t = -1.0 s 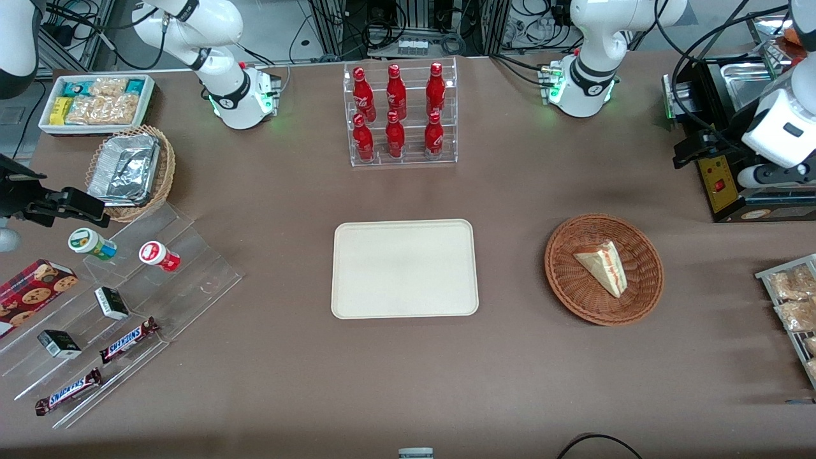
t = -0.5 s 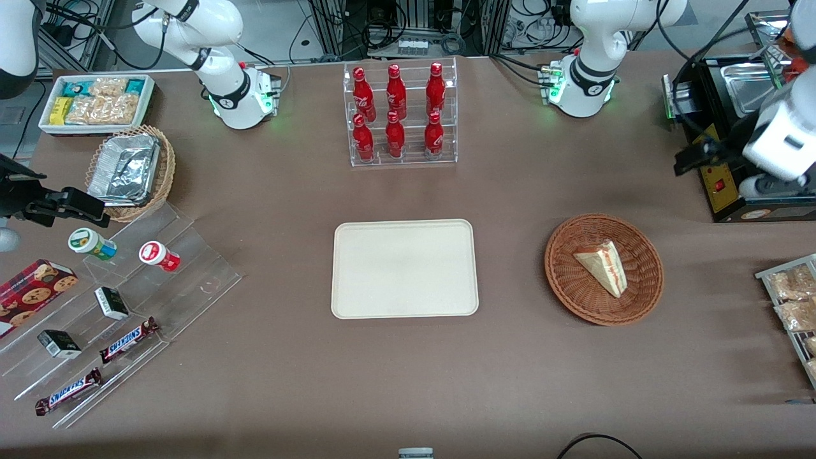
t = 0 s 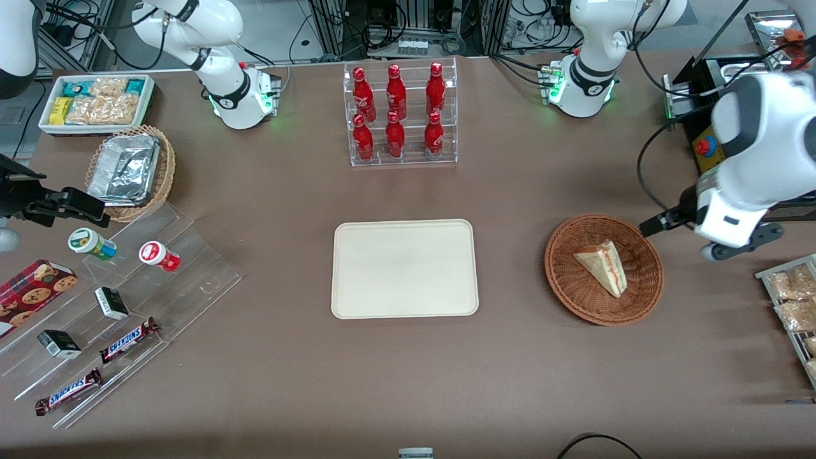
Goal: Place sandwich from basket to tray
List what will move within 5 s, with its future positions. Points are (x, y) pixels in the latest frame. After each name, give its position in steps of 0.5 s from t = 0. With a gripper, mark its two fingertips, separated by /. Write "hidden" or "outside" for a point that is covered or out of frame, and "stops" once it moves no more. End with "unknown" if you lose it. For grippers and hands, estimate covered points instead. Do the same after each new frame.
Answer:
triangular wrapped sandwich: (604, 266) (604, 266) (604, 266) (604, 266) (608, 270) (555, 269) (489, 268) (424, 267) (405, 266) (400, 265) (398, 265)
right gripper: (694, 246)/(710, 244) (648, 255)/(663, 252) (615, 265)/(632, 261) (605, 269)/(622, 264) (609, 269)/(627, 264) (553, 267)/(572, 263) (484, 264)/(503, 262) (415, 262)/(434, 262) (396, 261)/(415, 261) (390, 261)/(410, 261) (451, 255)/(472, 254)

